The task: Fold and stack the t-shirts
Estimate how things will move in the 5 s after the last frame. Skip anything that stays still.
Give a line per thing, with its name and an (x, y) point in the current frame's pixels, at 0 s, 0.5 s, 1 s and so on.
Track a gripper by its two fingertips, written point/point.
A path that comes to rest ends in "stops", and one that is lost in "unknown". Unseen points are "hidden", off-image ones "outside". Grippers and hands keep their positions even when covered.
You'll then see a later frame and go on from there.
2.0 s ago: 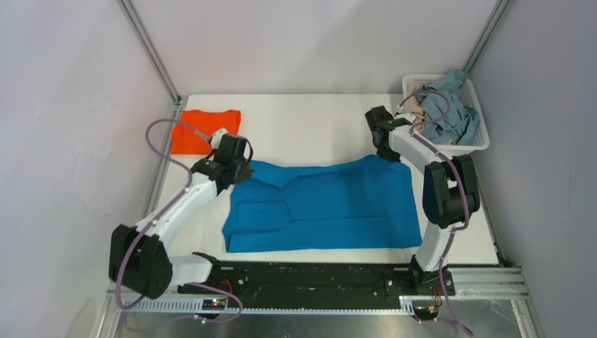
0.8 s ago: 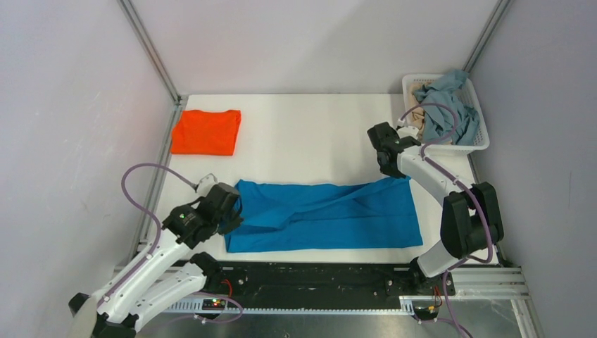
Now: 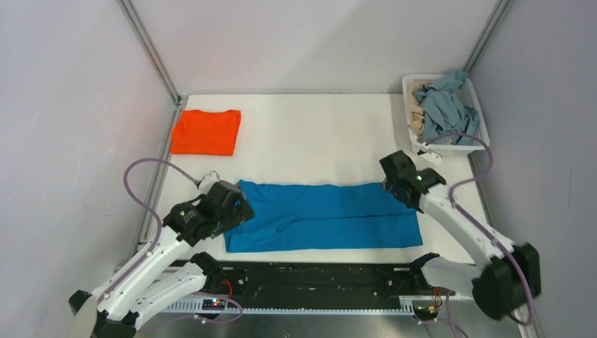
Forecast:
blue t-shirt: (324, 218) (323, 217) (329, 199) (325, 190) (327, 186) stops
robot's left gripper: (227, 225)/(252, 213) (259, 205)/(282, 195) (291, 159)/(309, 146) (318, 121)/(329, 104) (317, 113)/(325, 95) (318, 118)/(334, 105) (310, 198)/(334, 210) (309, 244)/(326, 260) (312, 251)/(320, 261) (319, 259)/(319, 259) (318, 256)/(318, 256)
robot's right gripper: (394, 187)/(419, 201) (350, 189)/(372, 198) (347, 198)/(366, 208) (313, 216)/(329, 223) (342, 213)/(364, 224) (363, 199)/(382, 209) (368, 220)/(391, 232) (368, 226)/(391, 237) (370, 226)/(391, 237) (374, 234)/(390, 241) (378, 242)/(385, 246)

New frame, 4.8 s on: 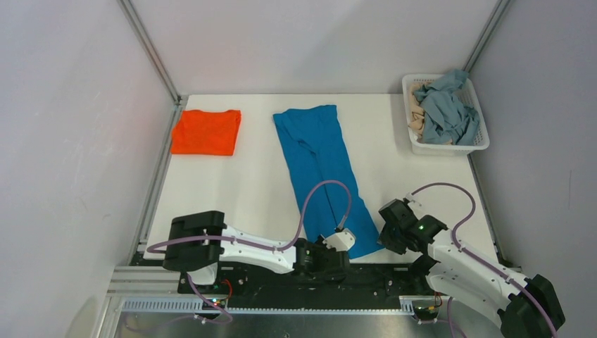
blue t-shirt: (326, 184) (325, 182) (322, 174) (318, 161) (318, 155) (317, 153) (317, 152) (317, 152) (316, 152) (316, 151) (315, 168)
robot's left gripper: (318, 256)/(318, 256) (316, 256)/(316, 256) (313, 234)/(313, 234) (295, 189)/(295, 189) (288, 164)/(288, 164) (288, 161)/(289, 161) (276, 150)/(299, 154) (282, 178)/(306, 185) (294, 196)/(307, 200) (302, 199)/(302, 199) (299, 215)/(299, 215)
robot's right gripper: (379, 242)/(387, 246) (380, 242)/(380, 243) (373, 222)/(373, 222) (362, 170)/(362, 170) (348, 141)/(348, 141) (347, 138)/(347, 138) (333, 126)/(353, 136) (337, 161)/(358, 169) (348, 176)/(365, 186) (352, 180)/(358, 183) (359, 196)/(359, 196)

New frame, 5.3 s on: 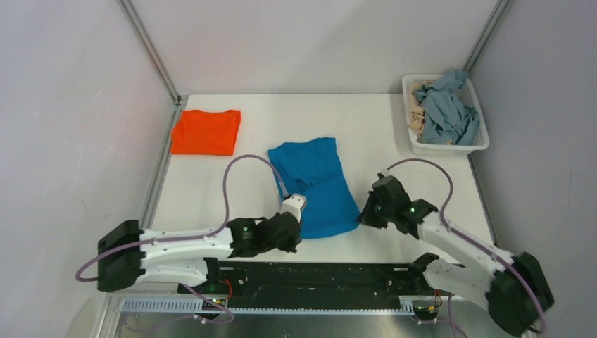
blue t-shirt: (314, 188) (313, 202) (311, 191) (310, 189) (309, 185) (308, 181) (307, 179) (307, 184) (301, 199) (301, 199) (308, 200)
robot's left gripper: (300, 238)/(300, 238) (302, 247)/(302, 247) (284, 203)/(284, 203) (273, 184)/(273, 184) (269, 170)/(269, 170) (265, 169)/(272, 167) (265, 164)/(289, 158) (276, 186)/(298, 181) (261, 188)/(284, 183) (262, 197)/(283, 193) (287, 191)/(287, 191)
robot's right gripper: (358, 220)/(358, 220) (360, 222)/(360, 222) (356, 181)/(356, 181) (343, 157)/(343, 157) (332, 142)/(332, 142) (326, 140)/(333, 144) (315, 139)/(334, 148) (317, 174)/(334, 185) (319, 190)/(339, 201) (347, 195)/(369, 206) (355, 196)/(377, 207)

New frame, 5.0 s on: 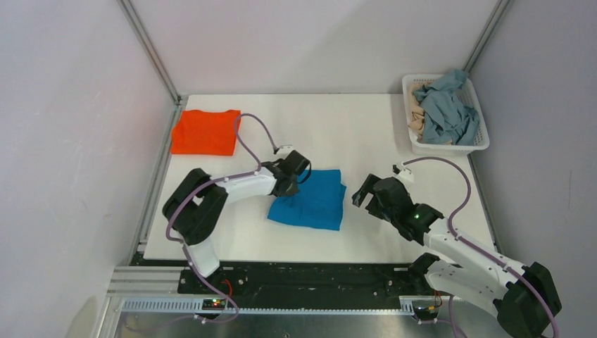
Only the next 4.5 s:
blue t-shirt: (308, 200) (273, 163) (242, 132) (227, 127) (220, 123) (217, 125) (212, 129) stops
robot's left gripper: (287, 190)/(287, 190) (255, 148)/(255, 148) (225, 117)/(225, 117) (216, 103)/(216, 103) (214, 98)/(214, 98) (206, 105)/(206, 105) (193, 111)/(199, 112) (187, 108)/(211, 102) (227, 165)/(250, 156) (231, 197)/(253, 189)
robot's right gripper: (355, 196)/(378, 207) (362, 193)/(385, 204) (362, 193)/(386, 202) (365, 191)/(388, 201) (369, 191)/(393, 201) (371, 192)/(395, 203) (373, 192)/(396, 203) (374, 188)/(397, 199) (372, 195)/(395, 205) (371, 209)/(395, 216)

